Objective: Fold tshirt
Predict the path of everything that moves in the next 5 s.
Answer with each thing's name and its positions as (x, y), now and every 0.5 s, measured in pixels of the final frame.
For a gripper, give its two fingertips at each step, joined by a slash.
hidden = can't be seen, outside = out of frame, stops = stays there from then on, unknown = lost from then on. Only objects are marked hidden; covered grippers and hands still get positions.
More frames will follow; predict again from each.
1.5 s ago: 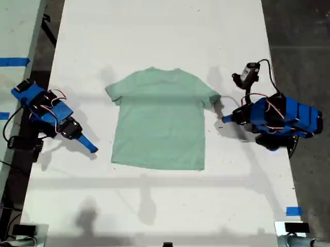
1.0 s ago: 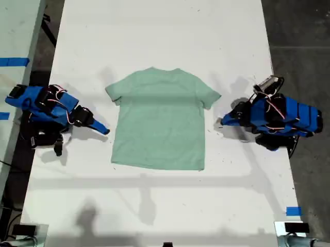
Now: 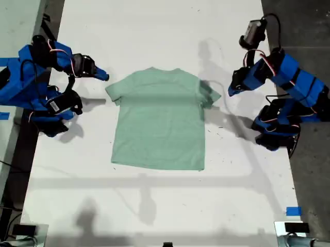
mint green t-shirt: (161, 118) (161, 118) (161, 118) (168, 116) (177, 113) (179, 112) (178, 113) (177, 113) (176, 114) (176, 114) (169, 110)
robot's left gripper: (105, 78)/(106, 78) (111, 84)/(116, 84) (114, 89)/(120, 89) (114, 89)/(119, 89) (112, 89)/(117, 89) (112, 89)/(117, 90) (112, 89)/(118, 89) (115, 79)/(125, 80) (120, 77)/(132, 78) (126, 82)/(136, 84) (125, 72)/(126, 72)
robot's right gripper: (232, 92)/(232, 92) (228, 89)/(217, 91) (224, 95)/(212, 97) (224, 95)/(224, 95) (231, 74)/(231, 75) (194, 81)/(193, 82) (184, 92)/(173, 95) (203, 84)/(194, 87) (209, 87)/(202, 89) (217, 89)/(210, 91) (222, 92)/(215, 94)

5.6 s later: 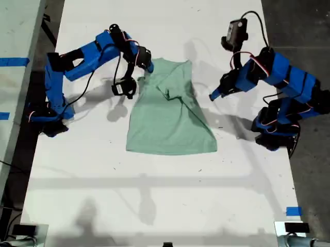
robot's left gripper: (150, 68)/(151, 68) (171, 76)/(173, 77) (159, 66)/(162, 67) (133, 90)/(141, 92) (127, 104)/(136, 107) (127, 105)/(136, 108) (127, 106)/(136, 108) (127, 106)/(136, 109) (122, 108)/(132, 110) (124, 117)/(135, 120) (129, 123)/(136, 125)
robot's right gripper: (222, 94)/(215, 96) (219, 98)/(213, 99) (219, 100)/(212, 101) (218, 111)/(207, 116) (220, 124)/(209, 130) (216, 129)/(216, 130) (210, 127)/(210, 128) (182, 136)/(170, 142) (198, 124)/(186, 130) (208, 121)/(197, 126) (209, 122)/(200, 126)

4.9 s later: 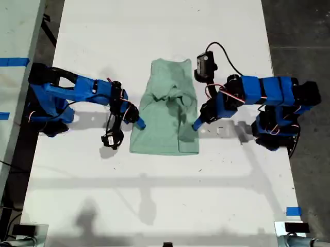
mint green t-shirt: (167, 110) (160, 111) (158, 111) (160, 111) (161, 110) (161, 110) (161, 110) (161, 110) (161, 111) (161, 117) (160, 112)
robot's left gripper: (128, 123)/(139, 127) (125, 118)/(125, 118) (141, 120)/(142, 120) (144, 120)/(157, 124) (131, 104)/(151, 110) (114, 114)/(133, 119) (123, 124)/(136, 130) (131, 131)/(137, 133) (133, 132)/(133, 132) (137, 153)/(138, 153) (148, 114)/(148, 114)
robot's right gripper: (209, 121)/(199, 126) (210, 123)/(201, 127) (209, 123)/(201, 127) (208, 125)/(200, 129) (210, 125)/(202, 129) (199, 127)/(189, 132) (191, 136)/(178, 142) (187, 137)/(178, 142) (187, 137)/(186, 137) (185, 153)/(184, 153) (169, 112)/(169, 113)

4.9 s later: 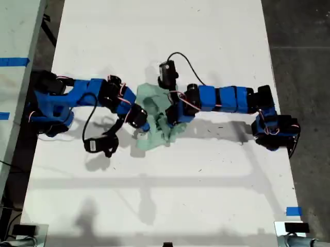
mint green t-shirt: (159, 114) (160, 101) (161, 88) stops
robot's left gripper: (146, 128)/(146, 128) (145, 85)/(146, 85) (125, 49)/(142, 46) (115, 58)/(117, 58) (117, 105)/(117, 105) (114, 111)/(115, 110) stops
robot's right gripper: (171, 124)/(171, 124) (172, 91)/(171, 92) (208, 55)/(198, 54) (233, 76)/(228, 76) (227, 117)/(227, 117) (222, 115)/(222, 115) (174, 108)/(174, 108) (169, 99)/(169, 99) (177, 91)/(177, 91) (177, 84)/(177, 84) (184, 47)/(184, 47)

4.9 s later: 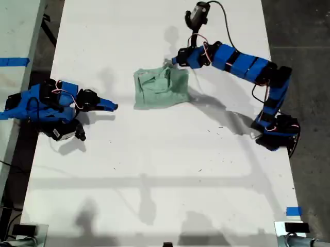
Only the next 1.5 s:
robot's left gripper: (113, 111)/(114, 110) (113, 111)/(114, 110) (112, 113)/(114, 111) (110, 123)/(111, 122)
robot's right gripper: (175, 55)/(175, 55) (189, 67)/(189, 67) (192, 109)/(192, 109) (224, 130)/(224, 130)

